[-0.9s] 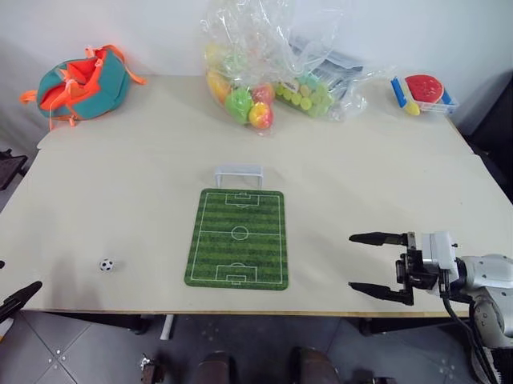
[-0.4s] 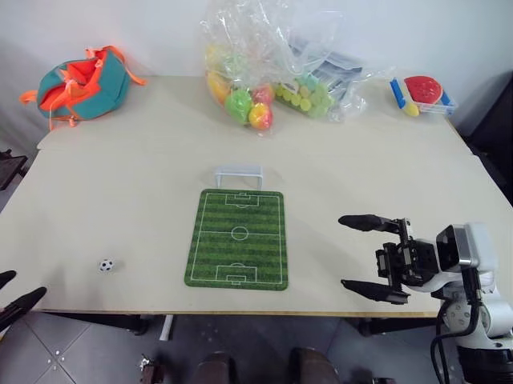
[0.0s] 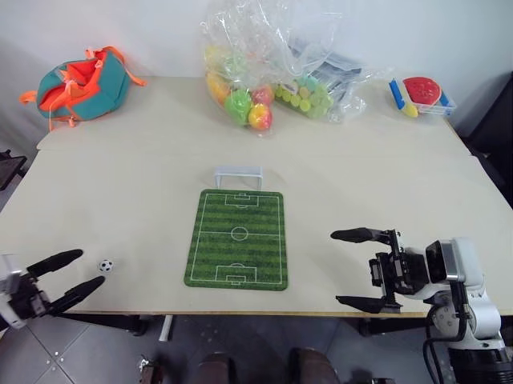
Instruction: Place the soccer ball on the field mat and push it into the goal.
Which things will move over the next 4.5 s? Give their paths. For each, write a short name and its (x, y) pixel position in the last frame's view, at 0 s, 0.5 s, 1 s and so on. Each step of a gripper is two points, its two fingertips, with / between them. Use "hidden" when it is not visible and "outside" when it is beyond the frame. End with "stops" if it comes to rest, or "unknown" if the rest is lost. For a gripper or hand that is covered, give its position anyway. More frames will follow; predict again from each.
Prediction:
small black and white soccer ball: (106, 265) (106, 265) (108, 266) (215, 241) (245, 264) (242, 270) stops
left gripper: (83, 252)/(105, 278) (109, 254)/(129, 274) (114, 261)/(121, 270) (222, 234)/(224, 248) (251, 258)/(252, 273) (247, 263)/(249, 278) (242, 253)/(246, 277) (225, 252)/(229, 278) (199, 291)/(199, 303) (239, 288)/(240, 294)
right gripper: (330, 235)/(336, 298) (333, 243)/(336, 301) (351, 246)/(349, 299) (377, 241)/(374, 293) (362, 254)/(360, 309) (360, 258)/(356, 313) (356, 258)/(352, 312) (353, 258)/(351, 313) (356, 257)/(353, 311) (356, 254)/(352, 307)

